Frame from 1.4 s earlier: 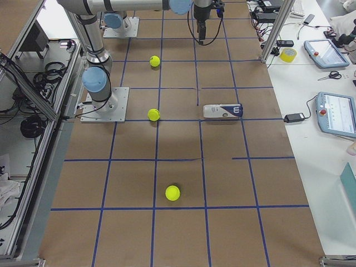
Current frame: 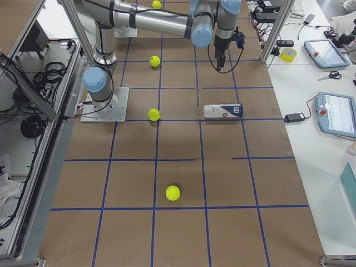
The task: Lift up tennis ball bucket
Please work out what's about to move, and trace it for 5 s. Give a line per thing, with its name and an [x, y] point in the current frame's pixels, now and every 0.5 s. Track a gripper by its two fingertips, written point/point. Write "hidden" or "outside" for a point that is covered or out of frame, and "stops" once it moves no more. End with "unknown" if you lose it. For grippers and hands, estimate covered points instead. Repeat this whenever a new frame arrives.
white and blue tennis ball can: [223, 111] [223, 111] [223, 111] [223, 108] [225, 95] [222, 73] [217, 56] [214, 45] stops
left gripper: [220, 71]/[219, 64] [226, 97]/[225, 89] [230, 116]/[229, 107] [229, 115]/[228, 104] [231, 101]/[229, 91] [231, 75]/[226, 68] [225, 55]/[217, 51] [219, 41]/[209, 41] [217, 42]/[206, 43] [217, 38]/[205, 39] [218, 29]/[206, 31]

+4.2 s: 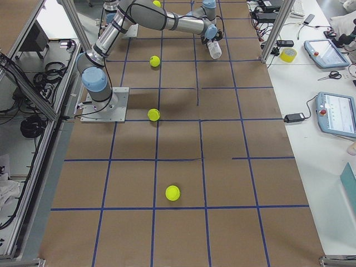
left gripper: [216, 42]/[205, 43] [217, 35]/[205, 37] [218, 26]/[206, 28] [214, 28]/[204, 29] [206, 31]/[201, 32] [200, 33]/[198, 31] [195, 32]/[195, 27] stops
right gripper: outside outside outside outside outside outside [212, 25]/[210, 21] [211, 31]/[210, 27] [210, 36]/[209, 32] stops

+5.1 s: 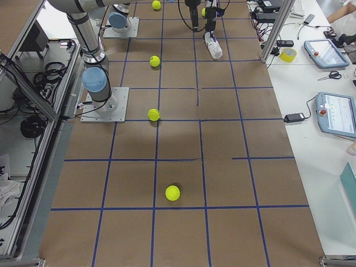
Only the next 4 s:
white and blue tennis ball can: [213, 45] [215, 42] [215, 37] [215, 31] stops
right gripper: [210, 37]/[209, 33] [213, 33]/[212, 28] [216, 28]/[214, 23] [217, 23]/[216, 19] [217, 24]/[216, 19] [217, 26]/[215, 21] [216, 29]/[214, 23] [214, 24]/[213, 18] [211, 14]/[210, 9]

